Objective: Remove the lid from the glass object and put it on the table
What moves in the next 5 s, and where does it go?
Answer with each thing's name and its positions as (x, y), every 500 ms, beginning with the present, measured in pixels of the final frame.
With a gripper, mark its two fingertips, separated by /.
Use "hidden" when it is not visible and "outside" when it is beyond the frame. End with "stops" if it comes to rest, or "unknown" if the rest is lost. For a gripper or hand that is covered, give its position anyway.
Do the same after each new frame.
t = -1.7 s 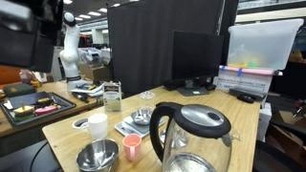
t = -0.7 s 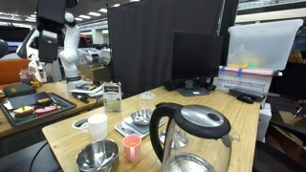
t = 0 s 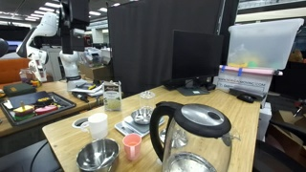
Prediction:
gripper: (80, 51)/(69, 54) (121, 60)/(106, 60) (123, 59)/(108, 59) (121, 59)/(108, 58) (132, 69)/(121, 68) (133, 69)/(122, 67) (138, 74)/(129, 71) (146, 81)/(137, 78) (151, 88)/(143, 84) (154, 94)/(146, 90) (153, 96)/(145, 92)

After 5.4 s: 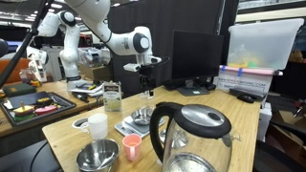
small glass lid with knob: (147, 95) (149, 96) (150, 89) (158, 79) (176, 78) (181, 85) (186, 91) hidden hidden hidden hidden
gripper: (152, 96)/(145, 93) (151, 95)/(148, 93) (151, 92)/(149, 91) (159, 74)/(156, 74) (178, 77)/(177, 76) (183, 84)/(182, 82) (183, 86)/(183, 84) (196, 108)/(197, 106) (191, 116)/(192, 114) (189, 122)/(190, 121) (190, 123)/(191, 122)

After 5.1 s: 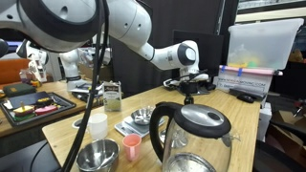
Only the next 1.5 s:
gripper: (190, 123)/(191, 121) (190, 120)/(192, 116) (195, 101)/(194, 99) (190, 93)/(188, 92)

